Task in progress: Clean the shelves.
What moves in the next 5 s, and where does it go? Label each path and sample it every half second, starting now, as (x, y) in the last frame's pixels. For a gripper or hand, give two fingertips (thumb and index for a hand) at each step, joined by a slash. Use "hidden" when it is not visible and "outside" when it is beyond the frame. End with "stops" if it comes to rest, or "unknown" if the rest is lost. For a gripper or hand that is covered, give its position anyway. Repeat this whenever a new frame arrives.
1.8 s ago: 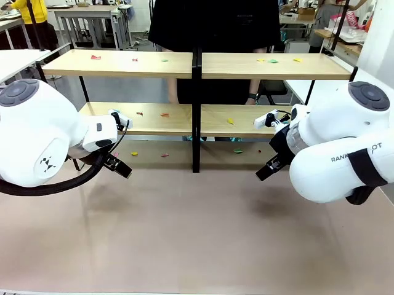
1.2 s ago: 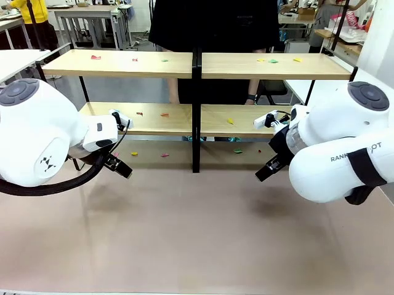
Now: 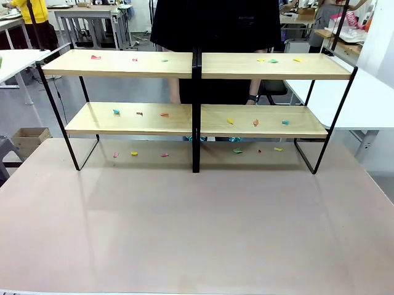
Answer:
turquoise microfiber duster: (209, 134) (209, 130) (222, 45) (192, 9) hidden hidden (166, 1) (144, 6) (143, 12) (145, 18) (146, 17)
hand on the left: (185, 126)/(181, 135) (190, 117)/(185, 125) (196, 48)/(192, 57) outside outside outside (172, 4)/(160, 2) (169, 15)/(157, 10) (171, 21)/(158, 17) stops

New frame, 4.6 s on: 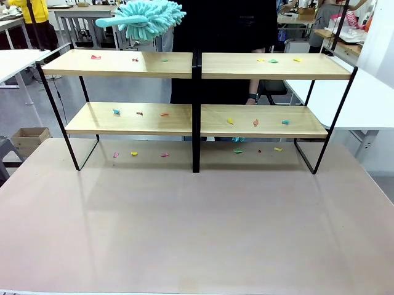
turquoise microfiber duster: (146, 20) (146, 16) (148, 14) (150, 11) (150, 9) (150, 11) (149, 13) (149, 13) (151, 9) hidden hidden
left gripper: outside outside outside (74, 0)/(76, 7) (98, 0)/(98, 23) (117, 0)/(117, 27) (136, 0)/(135, 30) (142, 4)/(140, 23) (143, 7)/(142, 18) outside outside
hand on the left: (170, 26)/(158, 22) (170, 23)/(158, 19) (170, 21)/(159, 18) (171, 19)/(159, 15) (170, 18)/(159, 14) (170, 19)/(159, 15) (170, 21)/(158, 17) (170, 20)/(159, 17) (177, 18)/(167, 20) (214, 97)/(207, 104) (213, 120)/(208, 129)
hand on the right: (241, 124)/(245, 133) (241, 124)/(245, 133) (241, 124)/(245, 133) (241, 124)/(245, 133) (241, 124)/(245, 133) (242, 124)/(245, 134) (242, 125)/(246, 134) (243, 125)/(247, 134) (246, 125)/(250, 134) (251, 127)/(254, 137) (254, 128)/(256, 138)

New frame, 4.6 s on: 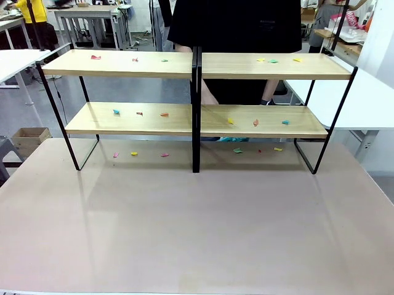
turquoise microfiber duster: hidden hidden hidden hidden hidden hidden hidden hidden (52, 22) (63, 23) (101, 27)
turquoise microfiber duster: (231, 135) hidden hidden hidden (206, 132) (213, 121) (215, 90) (214, 70) (212, 85) (219, 96) (242, 100)
orange paper scrap: (255, 123) (255, 123) (255, 123) (255, 123) (255, 123) (255, 123) (255, 123) (255, 123) (255, 123) (255, 123) (268, 125)
left gripper: outside outside outside outside outside outside outside outside outside (35, 27)/(34, 39) (81, 33)/(79, 42)
hand on the left: (223, 117)/(217, 125) (211, 121)/(206, 130) (199, 126)/(195, 135) (187, 130)/(183, 140) (201, 122)/(196, 131) (209, 97)/(204, 104) (199, 59)/(195, 65) (197, 39)/(194, 46) (212, 50)/(206, 58) (223, 59)/(217, 67) (238, 66)/(231, 75)
hand on the right: (252, 128)/(255, 138) (254, 129)/(257, 139) (256, 129)/(258, 140) (259, 130)/(260, 141) (252, 125)/(255, 135) (250, 120)/(252, 130) (246, 119)/(247, 129) (252, 123)/(254, 133) (254, 123)/(256, 133) (257, 123)/(258, 133) (259, 122)/(260, 132)

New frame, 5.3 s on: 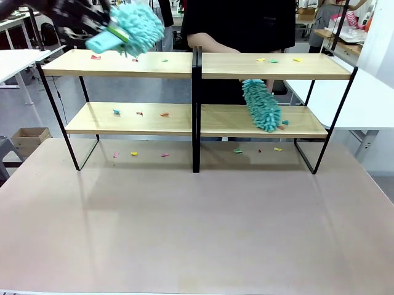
turquoise microfiber duster: (130, 29) (155, 48) (144, 54) (117, 58) (86, 53) (45, 41) (17, 32) (17, 18) hidden hidden (11, 12)
turquoise microfiber duster: (260, 101) (287, 103) (300, 102) (310, 102) (314, 101) (309, 93) (295, 82) (243, 85) (207, 128) (187, 130) hidden
red paper scrap: (96, 58) (96, 58) hidden hidden hidden hidden (54, 60) stops
small red paper scrap: (135, 60) hidden hidden hidden hidden hidden (62, 60) stops
small green paper scrap: (164, 61) hidden hidden hidden hidden hidden (73, 62) stops
orange paper scrap: (281, 127) hidden (328, 128) hidden hidden hidden hidden hidden hidden hidden hidden
blue paper scrap: (286, 122) hidden hidden (302, 160) stops
left gripper: (127, 39)/(123, 45) (151, 55)/(146, 60) (138, 65)/(132, 70) (108, 74)/(103, 79) (79, 67)/(73, 72) (41, 53)/(35, 60) (14, 43)/(8, 51) outside outside outside outside
hand on the left: (250, 71)/(243, 81) (266, 75)/(259, 84) (276, 75)/(270, 83) (283, 73)/(278, 82) (284, 70)/(278, 79) (273, 60)/(266, 67) (256, 52)/(248, 57) (213, 53)/(204, 60) (201, 98)/(195, 106) (184, 122)/(180, 130) (184, 130)/(182, 140)
hand on the right: (260, 122)/(262, 132) (261, 122)/(262, 132) (261, 122)/(263, 132) (262, 122)/(264, 132) (264, 122)/(266, 132) (265, 122)/(267, 132) (267, 123)/(269, 133) (270, 125)/(272, 135) (265, 127)/(267, 136) (254, 128)/(256, 138) (254, 132)/(250, 141)

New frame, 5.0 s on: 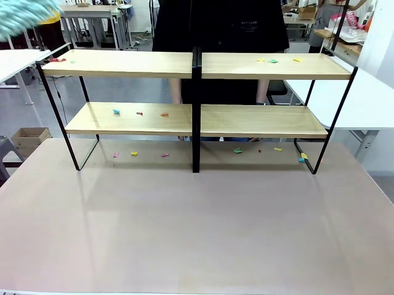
turquoise microfiber duster: (11, 12) (57, 39) (58, 53) (45, 58) (35, 55) (38, 45) (40, 27) (33, 17) (28, 32) (28, 44) (30, 43)
turquoise microfiber duster: hidden hidden hidden (198, 132) (211, 131) (212, 125) (212, 101) (210, 112) (226, 124) (251, 130) (279, 132)
red paper scrap: (54, 60) hidden hidden hidden (70, 156) stops
small red paper scrap: (62, 60) hidden hidden hidden (72, 146) stops
green paper scrap: (238, 151) (238, 151) (238, 151) (238, 151) (238, 151) (238, 151) (238, 151) (238, 151) (243, 151) (260, 152) (292, 152)
left gripper: outside (57, 61)/(49, 67) (45, 69)/(37, 74) (31, 73)/(23, 78) (23, 70)/(15, 75) (27, 59)/(19, 65) (15, 37)/(9, 45) outside outside outside outside
hand on the left: (184, 130)/(182, 140) (180, 130)/(178, 140) (186, 126)/(183, 136) (200, 121)/(196, 130) (214, 114)/(210, 123) (208, 101)/(203, 107) (201, 61)/(196, 69) (210, 79)/(203, 85) (232, 95)/(224, 99) (254, 102)/(247, 106) (270, 101)/(264, 107)
hand on the right: (254, 132)/(250, 141) (256, 132)/(253, 141) (255, 129)/(255, 138) (261, 127)/(263, 136) (270, 126)/(272, 135) (267, 125)/(269, 135) (266, 126)/(267, 135) (265, 125)/(267, 135) (266, 124)/(268, 134) (268, 124)/(270, 133) (271, 124)/(273, 133)

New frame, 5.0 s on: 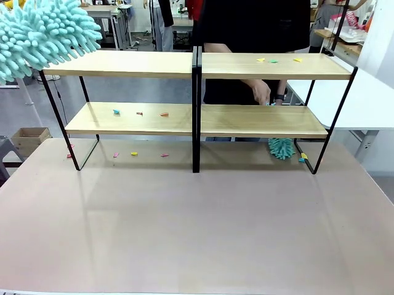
turquoise microfiber duster: (30, 43) (30, 43) (41, 60) (52, 69) (63, 51) (147, 28) (171, 27) (195, 25) (211, 29) (220, 33) (227, 40)
turquoise microfiber duster: (279, 132) (287, 131) (289, 128) (276, 122) (251, 125) (280, 128) (266, 120) (252, 111) (219, 120) (189, 131) hidden
yellow paper scrap: (303, 156) (306, 157) (314, 159) stops
green paper scrap: (292, 152) hidden hidden (302, 149) stops
yellow paper scrap: hidden hidden hidden hidden (293, 147) hidden hidden (310, 144) stops
left gripper: outside outside outside outside outside (128, 39)/(122, 49) (158, 36)/(152, 45) (188, 33)/(182, 41) (212, 38)/(206, 43) (227, 41)/(222, 44) (236, 47)/(230, 50)
hand on the left: (270, 101)/(264, 107) (273, 99)/(267, 105) (271, 94)/(265, 103) (260, 90)/(254, 100) (250, 96)/(241, 100) (265, 100)/(258, 105) (251, 95)/(246, 102) (237, 91)/(233, 99) (212, 107)/(208, 115) (188, 124)/(184, 133) (186, 129)/(183, 138)
hand on the right: (271, 124)/(273, 133) (272, 124)/(274, 134) (273, 124)/(275, 134) (273, 124)/(275, 134) (272, 124)/(274, 134) (272, 124)/(274, 133) (273, 124)/(275, 134) (273, 125)/(275, 135) (268, 128)/(267, 138) (261, 131)/(259, 141) (261, 132)/(259, 141)

